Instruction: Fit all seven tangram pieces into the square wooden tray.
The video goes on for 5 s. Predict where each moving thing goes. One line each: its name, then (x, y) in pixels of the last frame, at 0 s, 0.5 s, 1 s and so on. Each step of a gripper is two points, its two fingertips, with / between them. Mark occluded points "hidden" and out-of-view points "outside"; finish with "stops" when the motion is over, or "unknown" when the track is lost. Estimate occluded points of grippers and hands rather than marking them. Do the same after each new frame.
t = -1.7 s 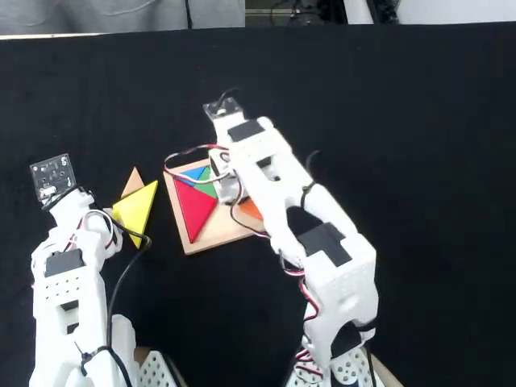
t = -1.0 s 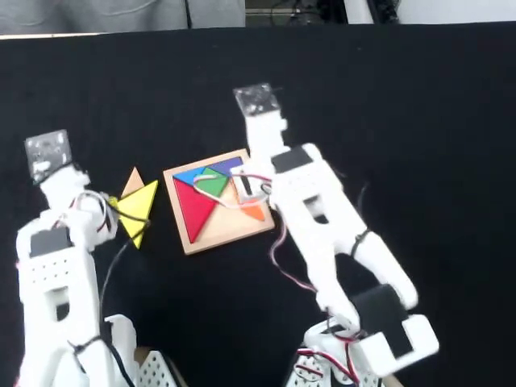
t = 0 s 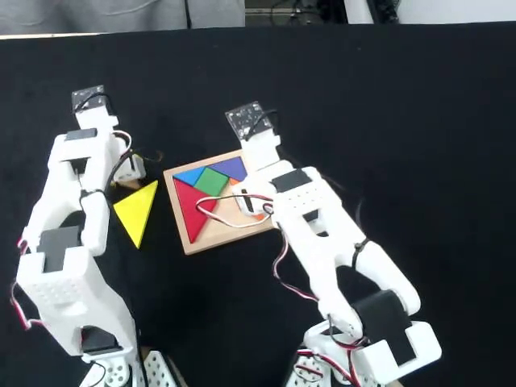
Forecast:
large yellow triangle: (136, 211) (137, 216) (138, 220) (139, 222) (139, 223) (138, 221) (135, 218) (132, 214) (131, 215) (133, 218) (130, 224)
small tan triangle: (129, 182) hidden hidden hidden (119, 202) hidden hidden hidden hidden hidden hidden
left gripper: (129, 177)/(140, 173) (128, 181)/(139, 177) (126, 185)/(138, 181) (112, 189)/(123, 182) (103, 197)/(115, 193) (110, 208)/(127, 211) (110, 208)/(137, 217) (110, 208)/(147, 224) (111, 210)/(150, 227) (111, 210)/(155, 223) (109, 215)/(148, 227)

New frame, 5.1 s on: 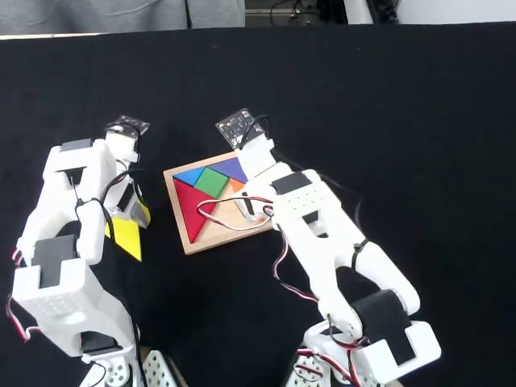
left gripper: (109, 216)/(147, 228) (86, 235)/(135, 223) (99, 236)/(149, 227) (94, 234)/(145, 227) (91, 232)/(141, 227) (97, 236)/(139, 229) (100, 241)/(139, 228) (97, 243)/(140, 229) (94, 245)/(142, 229) stops
right gripper: (259, 199)/(268, 193) (259, 199)/(268, 193) (259, 199)/(268, 193) (259, 200)/(268, 193) (259, 200)/(268, 193) (259, 200)/(268, 193) (258, 200)/(268, 194) (255, 203)/(265, 196) (252, 206)/(262, 199) stops

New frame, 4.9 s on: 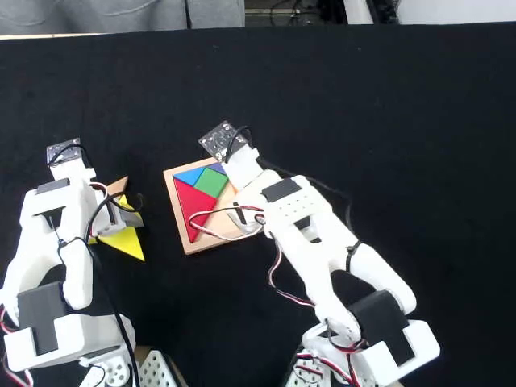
large yellow triangle: (123, 231) (124, 230) (127, 229) (162, 219) (224, 212) (227, 221) stops
left gripper: (93, 244)/(144, 227) (96, 243)/(144, 228) (99, 240)/(145, 228) (153, 219)/(168, 226) (246, 202)/(217, 228) (235, 205)/(221, 235) (234, 202)/(232, 229) (227, 178)/(221, 198) (81, 193)/(92, 174) (98, 166)/(107, 150) (118, 168)/(131, 156)
right gripper: (251, 207)/(260, 200) (251, 207)/(260, 200) (254, 205)/(264, 198) (292, 193)/(303, 189) (350, 180)/(363, 181) (350, 178)/(363, 179) (350, 178)/(363, 179) (350, 178)/(363, 179) (314, 182)/(327, 180) (264, 196)/(275, 190) (272, 194)/(284, 189)

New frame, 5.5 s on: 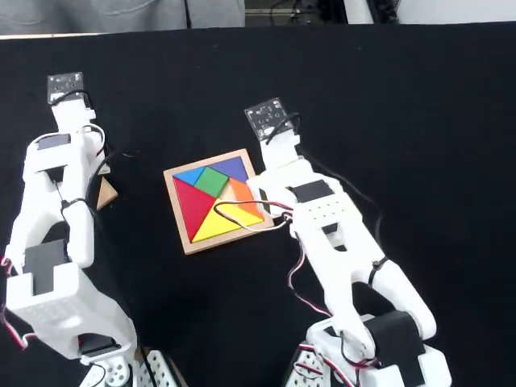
small tan triangle: (106, 193) hidden hidden hidden (117, 198) hidden hidden (152, 212) (152, 212) hidden hidden
left gripper: (102, 177)/(112, 173) (123, 189)/(133, 185) (135, 197)/(146, 193) outside outside (16, 290)/(24, 281) (23, 294)/(31, 284) (27, 294)/(35, 285) stops
right gripper: (272, 194)/(284, 189) (272, 194)/(284, 189) (254, 194)/(265, 188) (207, 193)/(219, 185) (159, 192)/(172, 182) (128, 202)/(142, 189) (134, 218)/(149, 201) (133, 205)/(147, 188) (137, 196)/(158, 185) (134, 213)/(159, 202) (138, 224)/(162, 211)

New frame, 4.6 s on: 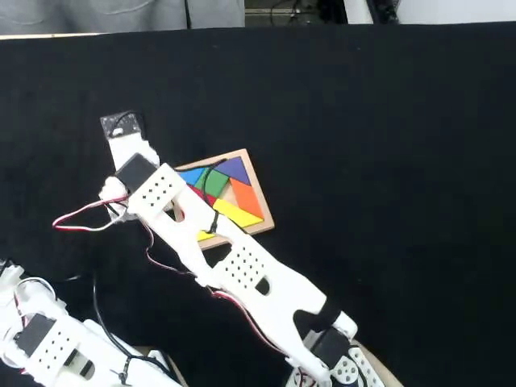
right gripper: (133, 218)/(158, 206) (139, 225)/(163, 212) (141, 224)/(161, 212) (142, 222)/(159, 212) (142, 221)/(158, 211) (142, 221)/(158, 211) (145, 210)/(160, 201) (158, 176)/(174, 168) (203, 191)/(219, 184) (224, 201)/(240, 195) (225, 199)/(241, 193)

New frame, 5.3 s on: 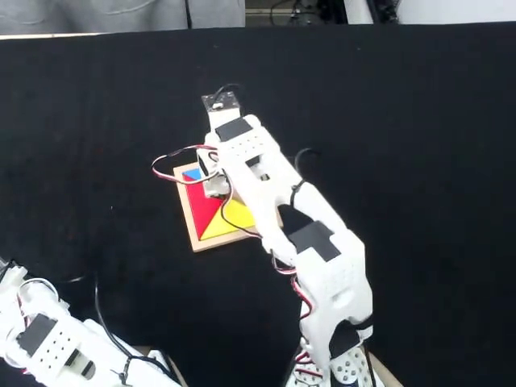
large yellow triangle: (233, 219) (233, 219) (233, 219) (233, 219) (233, 219) (225, 219) (218, 219) stops
square wooden tray: (227, 198) (227, 198) (227, 198) (227, 198) (227, 198) (222, 198) (218, 198) stops
large red triangle: (202, 203) (202, 203) (202, 203) (202, 203) (202, 203) (198, 200) (193, 197) stops
orange parallelogram: hidden hidden hidden (256, 198) (256, 198) (251, 202) (246, 205) stops
left gripper: (31, 294)/(40, 285) (31, 294)/(40, 285) (31, 294)/(40, 285) (31, 294)/(40, 285) (31, 294)/(40, 285) (33, 293)/(41, 284) (48, 267)/(59, 258) (84, 218)/(101, 212) (94, 180)/(118, 178) (67, 182)/(93, 180) (90, 190)/(111, 189)
right gripper: (227, 195)/(244, 190) (228, 195)/(245, 190) (229, 194)/(246, 189) (232, 194)/(249, 189) (271, 193)/(286, 190) (280, 207)/(292, 204) (271, 194)/(283, 191) (297, 161)/(310, 159) (354, 149)/(368, 148) (380, 159)/(395, 158) (368, 164)/(387, 165)

